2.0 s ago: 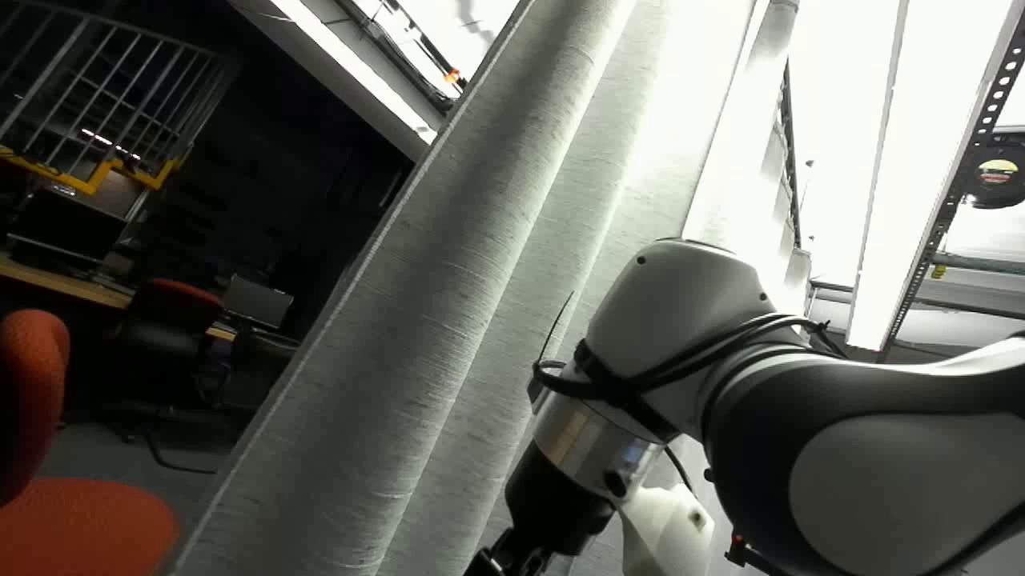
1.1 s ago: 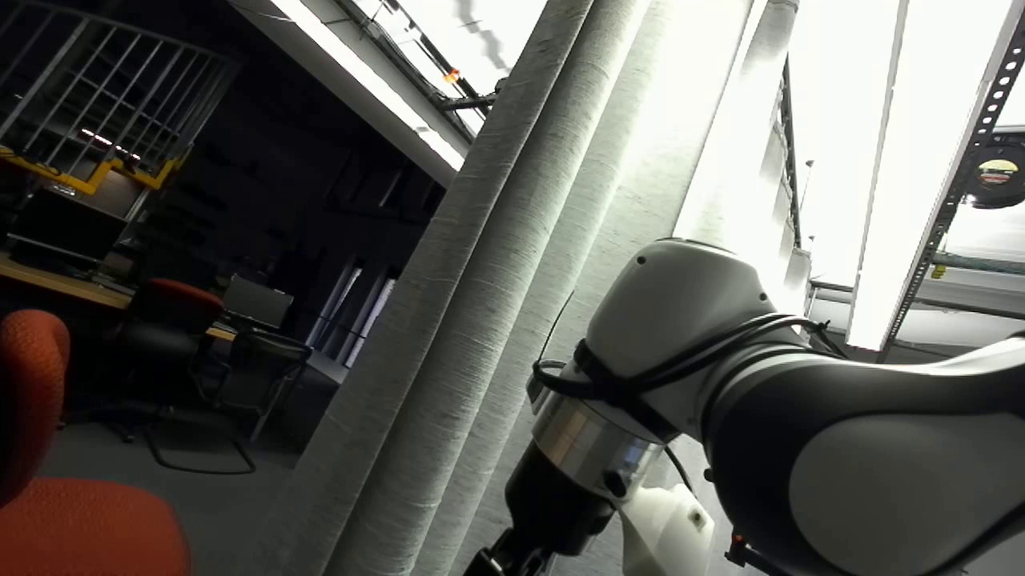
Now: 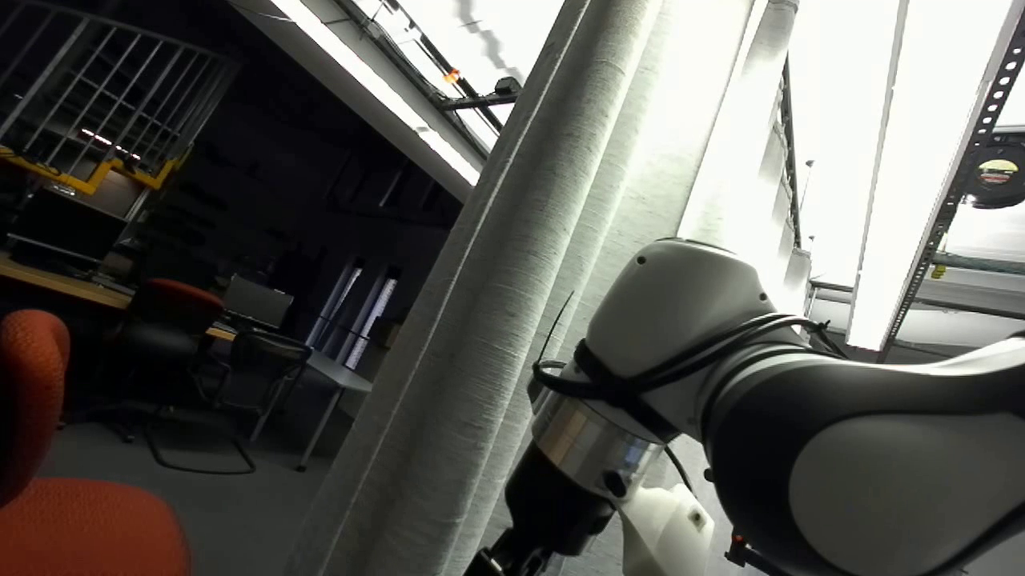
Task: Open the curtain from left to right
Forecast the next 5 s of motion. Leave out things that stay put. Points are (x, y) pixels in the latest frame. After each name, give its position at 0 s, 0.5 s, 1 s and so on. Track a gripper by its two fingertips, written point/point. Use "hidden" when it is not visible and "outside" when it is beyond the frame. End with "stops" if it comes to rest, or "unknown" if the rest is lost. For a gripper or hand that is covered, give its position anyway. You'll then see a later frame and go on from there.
gripper: outside outside outside outside (500, 541)/outside (493, 464)/(433, 483) (466, 418)/(406, 424) (440, 398)/(377, 400) (452, 341)/(394, 331) (450, 302)/(404, 292) (417, 312)/(404, 309)

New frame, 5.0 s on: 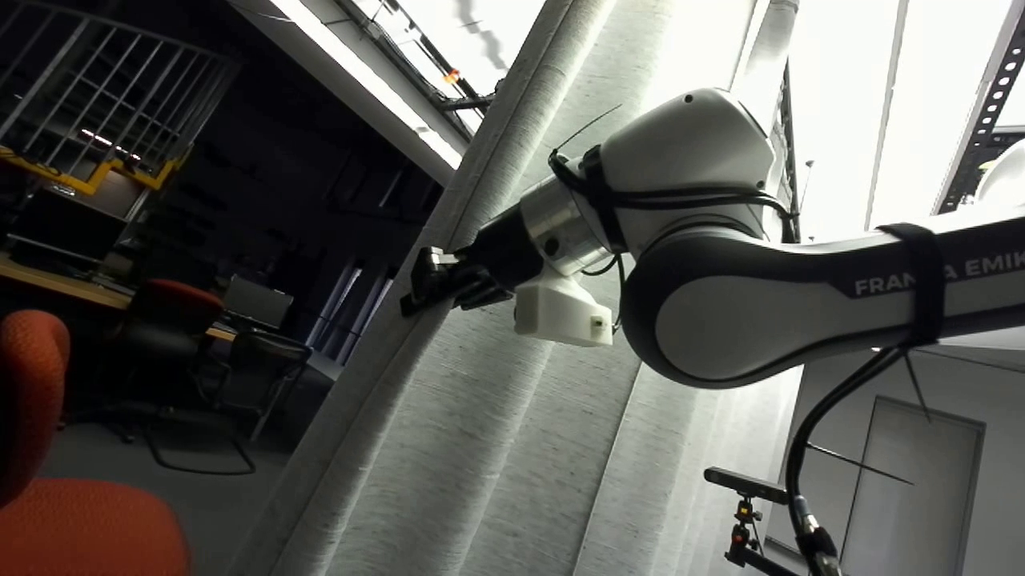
grey curtain: (562, 294) (561, 294) (577, 294) (598, 294) (627, 294) (656, 297) (682, 304) (697, 310) (679, 307) (662, 305) (660, 304)
gripper: (417, 312)/(404, 309) (419, 323)/(417, 323) (457, 339)/(455, 339) (499, 354)/(497, 354) (564, 374)/(562, 374) (637, 383)/(635, 383) (731, 413)/(730, 413) (784, 423)/(783, 423) (748, 422)/(747, 423) (714, 424)/(713, 424) (710, 428)/(710, 428)

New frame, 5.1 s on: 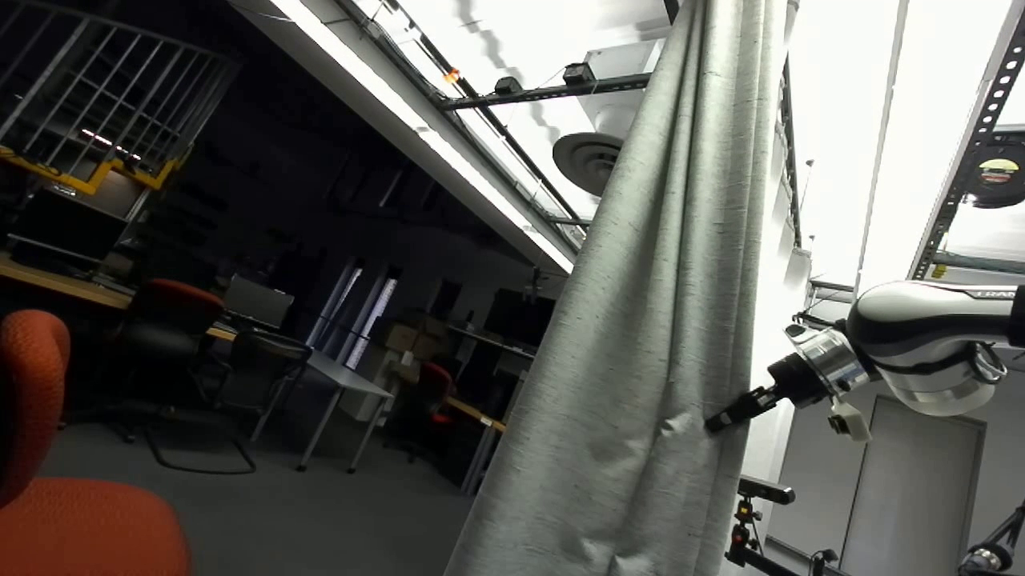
grey curtain: (660, 304) (673, 304) (674, 304) (673, 304) (672, 304) (665, 303) (658, 302) (651, 302) (656, 303) (683, 298) (690, 294)
gripper: (711, 429)/(710, 429) (717, 432)/(717, 432) (720, 433)/(721, 434) (720, 433)/(721, 434) (720, 433)/(721, 434) (719, 432)/(720, 432) (687, 421)/(687, 422) (642, 407)/(643, 407) (657, 403)/(657, 404) (713, 406)/(713, 407) (701, 403)/(700, 404)

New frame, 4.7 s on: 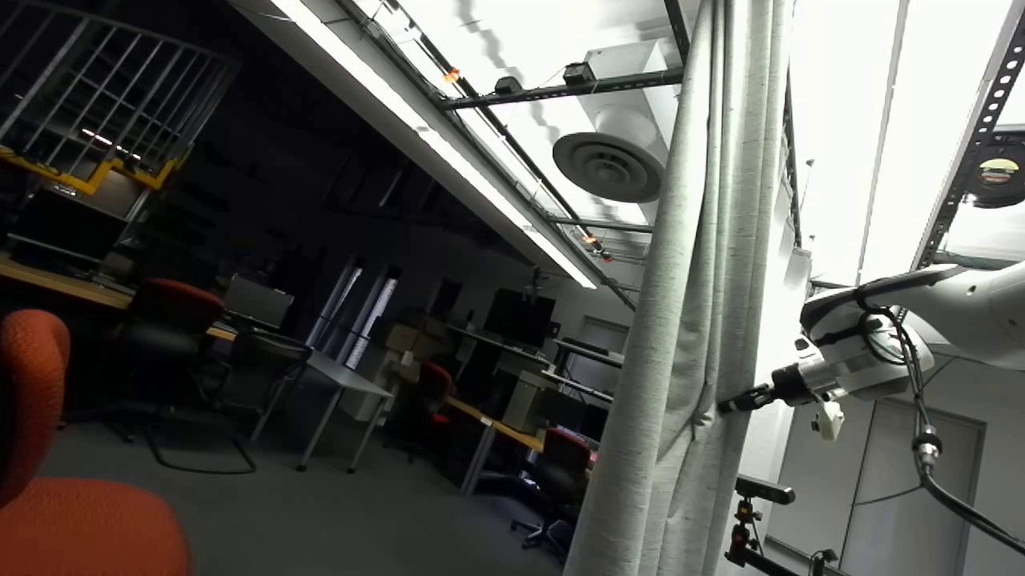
grey curtain: (700, 294) (680, 295) (653, 304) (641, 306) (644, 305) (648, 302) (640, 301) (629, 301) (673, 297) (713, 293) (711, 293)
gripper: (722, 410)/(722, 410) (674, 396)/(674, 396) (651, 413)/(652, 414) (657, 420)/(657, 422) (638, 416)/(639, 417) (635, 415)/(635, 416) (582, 390)/(582, 391) (565, 382)/(565, 383) (642, 393)/(641, 394) (723, 423)/(723, 424) (703, 419)/(703, 419)

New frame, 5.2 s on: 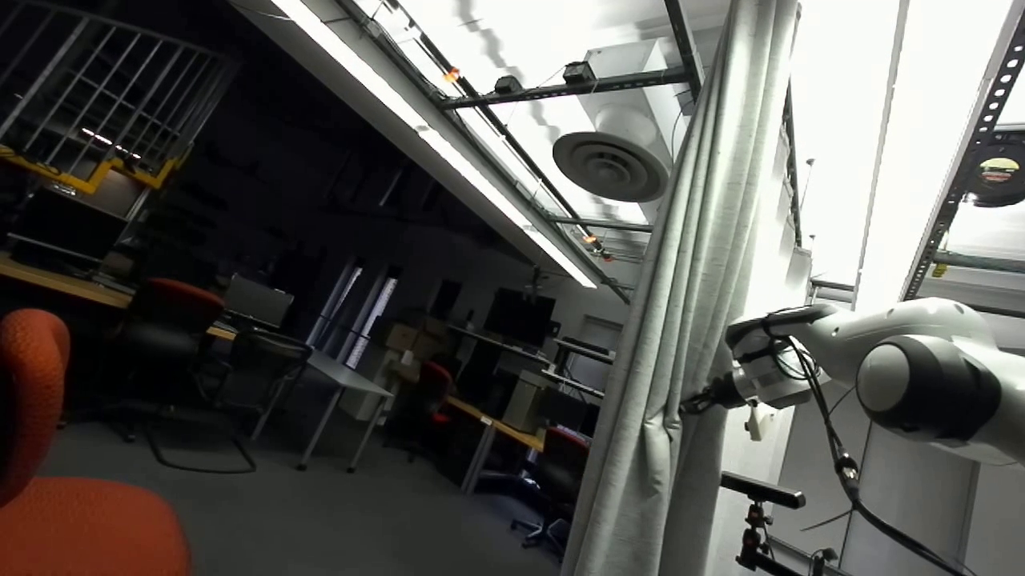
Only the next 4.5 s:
grey curtain: (700, 294) (665, 303) (658, 306) (669, 301) (672, 299) (671, 298) (668, 300) (669, 301) (674, 298) (677, 298)
gripper: (676, 412)/(676, 412) (632, 404)/(632, 405) (629, 412)/(629, 413) (634, 415)/(634, 416) (621, 400)/(621, 401) (609, 396)/(609, 397) (612, 394)/(611, 399) (622, 389)/(620, 400) (635, 364)/(631, 371) (652, 352)/(648, 358)

